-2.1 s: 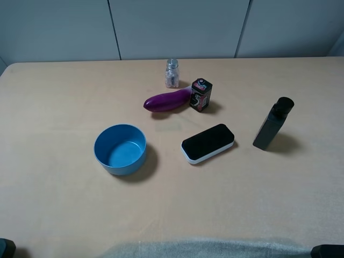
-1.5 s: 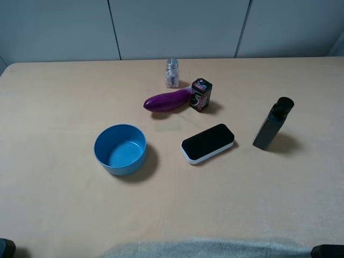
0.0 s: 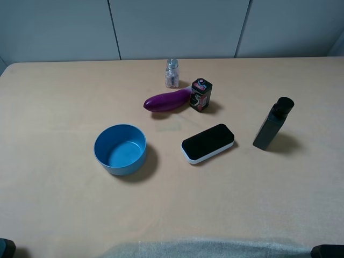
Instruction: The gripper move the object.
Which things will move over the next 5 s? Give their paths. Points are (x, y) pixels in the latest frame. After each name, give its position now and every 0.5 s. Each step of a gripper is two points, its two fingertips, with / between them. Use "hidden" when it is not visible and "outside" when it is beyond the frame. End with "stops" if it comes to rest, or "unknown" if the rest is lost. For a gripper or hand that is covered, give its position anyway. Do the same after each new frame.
black robot gripper: outside outside outside (316, 81)/(343, 99) (296, 87)/(333, 104) (271, 95)/(318, 111) (255, 107)/(302, 121) (253, 113)/(300, 125) (254, 117)/(300, 129) (250, 120)/(295, 134) (251, 122)/(290, 135)

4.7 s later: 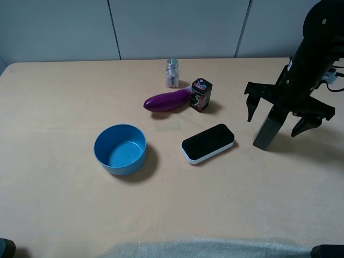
dark rectangular bottle with black cap: (274, 124) (274, 124) (274, 123) (274, 106) (280, 50) (262, 19) (216, 12) (173, 20) (151, 42) (141, 57) (131, 66)
black robot gripper: (249, 121)/(292, 136) (252, 122)/(289, 135) (257, 125)/(284, 133) (261, 110)/(281, 115) (267, 57)/(288, 62) (250, 27)/(272, 28) (206, 21)/(227, 18) (165, 30)/(184, 24) (145, 52)/(161, 44) (136, 67)/(151, 58) (125, 76)/(140, 68)

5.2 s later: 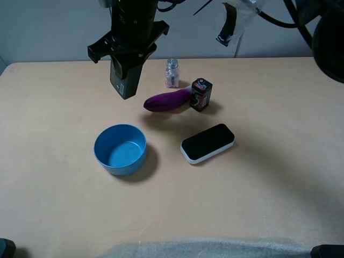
dark rectangular bottle with black cap: (127, 68) (147, 72) (165, 87) (171, 95) (180, 100) (187, 104) (187, 103) (187, 105) (187, 106) (189, 109) (190, 110)
black robot gripper: (121, 79)/(136, 70) (142, 82)/(156, 73) (160, 97)/(173, 88) (165, 105)/(179, 96) (175, 110)/(189, 100) (181, 114)/(195, 104) (182, 113)/(195, 104) (181, 115)/(195, 106) (182, 116)/(195, 106) (176, 120)/(203, 103) (179, 120)/(207, 99)

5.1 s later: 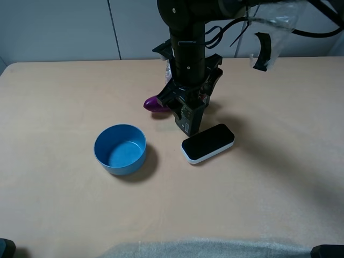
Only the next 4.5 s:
black robot gripper: (180, 119)/(207, 98) (176, 103)/(207, 78) outside outside outside outside outside outside outside outside

